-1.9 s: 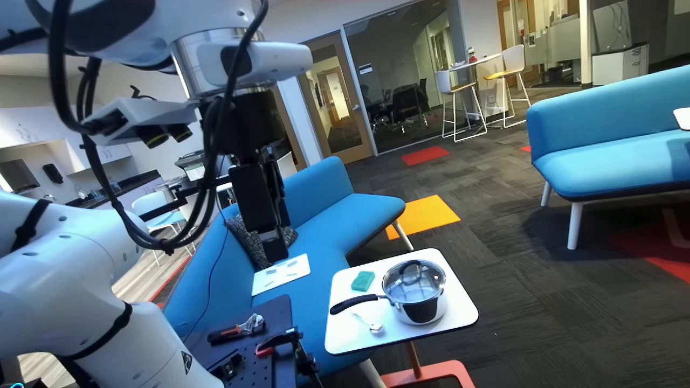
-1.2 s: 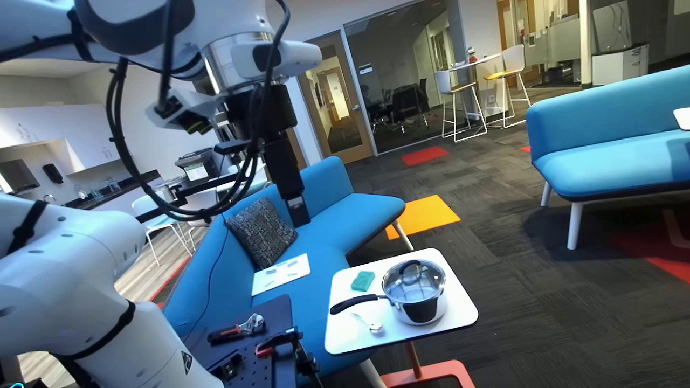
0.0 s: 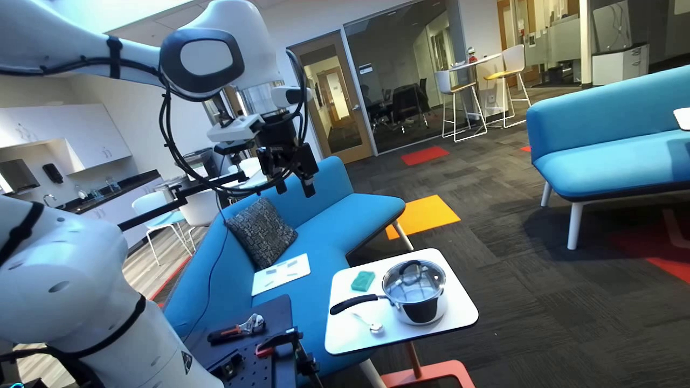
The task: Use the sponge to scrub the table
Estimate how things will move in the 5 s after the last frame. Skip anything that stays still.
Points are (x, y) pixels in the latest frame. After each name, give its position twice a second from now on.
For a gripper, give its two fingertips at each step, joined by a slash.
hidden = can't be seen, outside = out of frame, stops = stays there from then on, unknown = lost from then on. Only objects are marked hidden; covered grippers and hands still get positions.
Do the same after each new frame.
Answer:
green sponge: (363, 281) (363, 281) (363, 281) (363, 281) (363, 281) (363, 281) (363, 281) (363, 281) (363, 281) (368, 278) (383, 272)
gripper: (311, 195)/(285, 192) (324, 195)/(297, 197) (326, 223)/(301, 222) (349, 244)/(324, 241) (354, 247)/(329, 244) (363, 261)/(338, 260) (374, 273)/(349, 272) (375, 278)/(352, 277) (369, 278)/(360, 278) (368, 276)/(366, 275) (389, 266)/(387, 266)

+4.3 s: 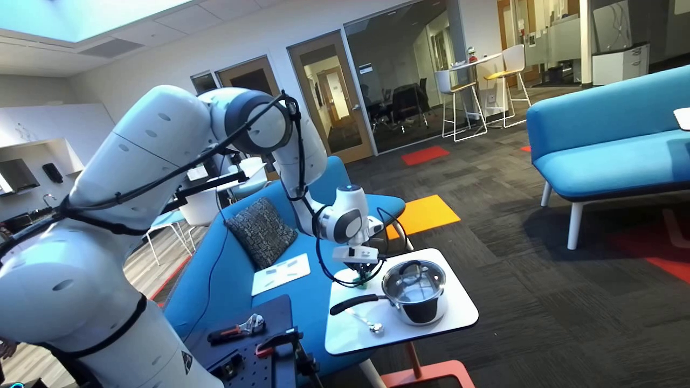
green sponge: (363, 280) (378, 273) (391, 269) (403, 266) (396, 267) (376, 275) (363, 281) (364, 281) (372, 278) (379, 276) (400, 268)
gripper: (366, 277)/(364, 277) (380, 268)/(379, 268) (405, 264)/(403, 264) (405, 264)/(404, 264) (396, 268)/(395, 268) (377, 274)/(376, 274) (363, 280)/(362, 280) (363, 280)/(362, 280) (364, 280)/(363, 279) (381, 274)/(380, 274) (404, 264)/(403, 264)

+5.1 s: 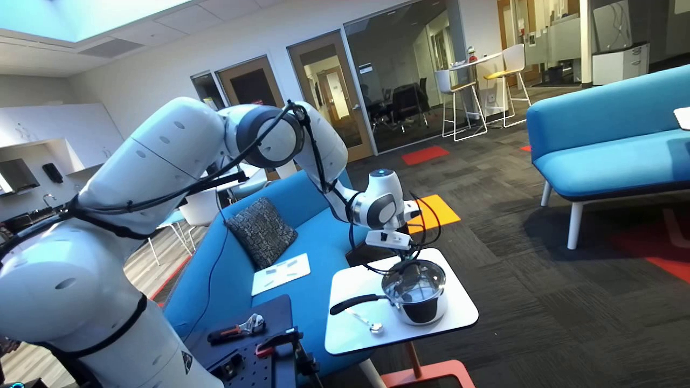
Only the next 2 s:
green sponge: (406, 266) (390, 272) (374, 278) (358, 284) (349, 287)
gripper: (406, 262)/(405, 262) (404, 266)/(402, 265) (387, 271)/(386, 270) (361, 285)/(360, 284) (351, 288)/(350, 287)

